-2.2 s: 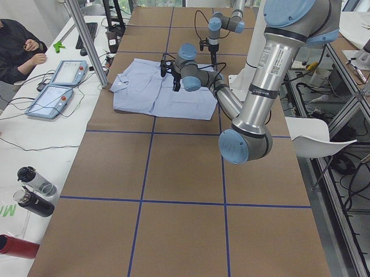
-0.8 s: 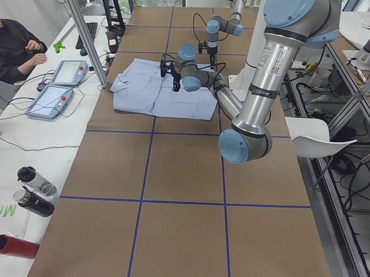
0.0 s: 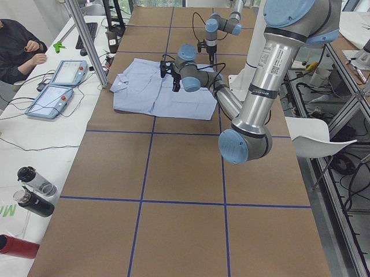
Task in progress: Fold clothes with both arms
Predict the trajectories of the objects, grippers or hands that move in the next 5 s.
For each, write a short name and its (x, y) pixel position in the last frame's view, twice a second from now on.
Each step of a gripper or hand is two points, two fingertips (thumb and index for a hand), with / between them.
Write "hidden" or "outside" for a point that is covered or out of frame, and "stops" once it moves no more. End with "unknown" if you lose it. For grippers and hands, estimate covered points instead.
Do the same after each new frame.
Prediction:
robot's left gripper: (173, 90)/(173, 77) (173, 90)/(173, 78) (173, 91)/(173, 78) (173, 91)/(173, 78) (173, 91)/(173, 79) (178, 97)/(176, 85) (195, 111)/(192, 100) (204, 119)/(200, 109) (207, 120)/(203, 111) stops
robot's right gripper: (212, 67)/(211, 65) (212, 67)/(211, 64) (212, 67)/(211, 64) (211, 66)/(211, 65) (210, 65)/(210, 65) (209, 64)/(209, 64) (207, 62)/(207, 62) stops

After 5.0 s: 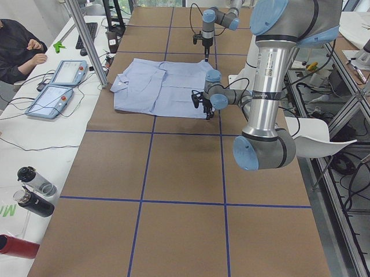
light blue shirt: (164, 89) (164, 89) (164, 89) (164, 89) (164, 89) (164, 88) (165, 87) (172, 87) (176, 88) (174, 89) (173, 91)
robot's left gripper: (207, 120)/(205, 113) (208, 119)/(206, 112) (209, 120)/(207, 114) (209, 120)/(207, 115) (209, 119)/(208, 117) (208, 116)/(208, 115) (211, 108)/(211, 107) (220, 96)/(220, 96) (232, 94)/(232, 93) (224, 92)/(224, 92) (201, 92)/(201, 92)
robot's right gripper: (206, 62)/(206, 61) (206, 61)/(206, 61) (206, 61)/(206, 61) (206, 61)/(206, 61) (206, 61)/(206, 61) (206, 61)/(206, 61) (207, 59)/(207, 59) (212, 58)/(212, 58) (220, 54)/(220, 54) (210, 53)/(210, 53) (196, 54)/(196, 54)

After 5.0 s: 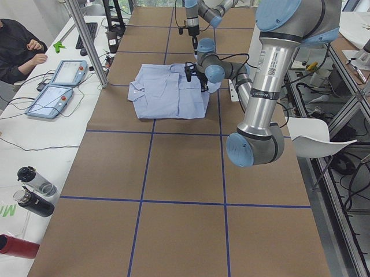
light blue shirt: (173, 91) (167, 91) (164, 91) (162, 90) (161, 90) stops
robot's left gripper: (200, 92)/(200, 92) (184, 95)/(184, 95) (169, 96)/(169, 96) (156, 103)/(156, 102) (149, 104)/(149, 103) (144, 107)/(144, 107) (141, 112)/(142, 111) (141, 112)/(141, 112) (141, 113)/(141, 113) (140, 112)/(140, 111) (136, 117)/(137, 105)
robot's right gripper: (195, 54)/(195, 54) (181, 52)/(181, 52) (167, 52)/(167, 52) (159, 53)/(159, 53) (153, 54)/(153, 54) (150, 56)/(150, 56) stops

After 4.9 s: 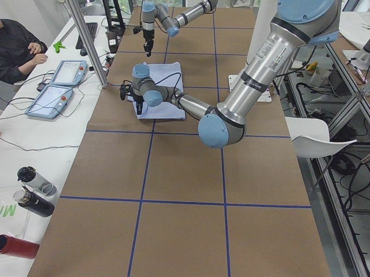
light blue shirt: (159, 91) (159, 91) (159, 91) (159, 91) (162, 89) (172, 82) (182, 75) (190, 72) (196, 72) (200, 73) (200, 73)
hand on the left: (29, 47)/(32, 53) (29, 46)/(31, 52) (28, 46)/(29, 51) (29, 43)/(31, 47) (29, 40)/(32, 43) (28, 41)/(30, 45) (26, 42)/(29, 47) (25, 42)/(28, 49) (25, 42)/(29, 49) (24, 42)/(29, 49) (24, 42)/(35, 45)
hand on the right: (45, 55)/(48, 57) (45, 55)/(48, 57) (45, 55)/(48, 57) (39, 50)/(44, 51) (30, 43)/(38, 44) (31, 43)/(39, 44) (32, 43)/(40, 45) stops
robot's left gripper: (137, 116)/(138, 106) (135, 117)/(136, 105) (136, 117)/(136, 104) (136, 116)/(136, 104) (136, 117)/(136, 104) (135, 117)/(136, 105) (135, 115)/(136, 103) (135, 113)/(136, 101) (140, 108)/(141, 95) (169, 99)/(170, 87) (189, 99)/(187, 88)
robot's right gripper: (148, 57)/(150, 55) (151, 58)/(155, 54) (168, 62)/(171, 58) (175, 64)/(176, 60) (176, 65)/(176, 64) (179, 61)/(179, 61) (205, 46)/(205, 46) (228, 49)/(228, 49) (228, 51)/(228, 50) (196, 49)/(200, 48) (186, 45)/(190, 45)

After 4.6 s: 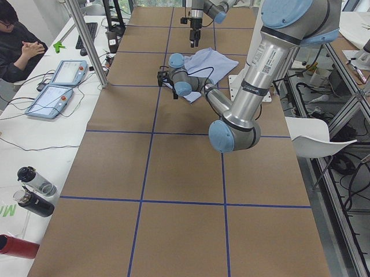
light blue shirt: (200, 73) (200, 73) (200, 73) (200, 73) (200, 73) (200, 73) (199, 73) (189, 77) (179, 80) (174, 82) (173, 82)
hand on the left: (23, 42)/(28, 49) (24, 42)/(37, 44) (29, 41)/(40, 45) (31, 40)/(39, 43) (29, 41)/(39, 43) (27, 41)/(39, 43) stops
robot's left gripper: (177, 98)/(177, 86) (190, 99)/(188, 88) (190, 103)/(188, 92) (191, 103)/(189, 93) (193, 103)/(191, 96) (192, 99)/(192, 98) (183, 98)/(183, 98) (159, 96)/(159, 96) (140, 92)/(140, 92) (135, 88)/(135, 88) (134, 91)/(133, 84)
robot's right gripper: (191, 47)/(195, 47) (185, 45)/(189, 45) (185, 45)/(189, 45) (185, 46)/(189, 45) (185, 46)/(189, 46) (184, 46)/(188, 46) (184, 46)/(188, 45) (181, 46)/(186, 45) (181, 46)/(185, 46) (180, 48)/(184, 47) (178, 52)/(181, 51)

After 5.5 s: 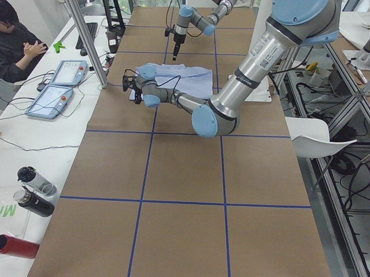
hand on the left: (25, 44)/(36, 42) (25, 45)/(33, 42) (28, 44)/(36, 43) (32, 43)/(40, 45) stops
robot's left gripper: (135, 101)/(135, 88) (139, 107)/(140, 92) (142, 107)/(143, 92) (143, 106)/(144, 91) (143, 106)/(144, 91) (143, 105)/(144, 90) (146, 101)/(146, 87) (173, 96)/(171, 82) (199, 93)/(194, 81) (209, 95)/(204, 84) (214, 97)/(209, 87)
robot's right gripper: (174, 60)/(176, 56) (173, 74)/(173, 67) (177, 78)/(176, 70) (178, 76)/(176, 67) (175, 70)/(172, 61) (174, 62)/(171, 53) (174, 58)/(171, 50) (182, 52)/(179, 45) (186, 49)/(185, 44) (189, 51)/(188, 47) (190, 51)/(189, 47)

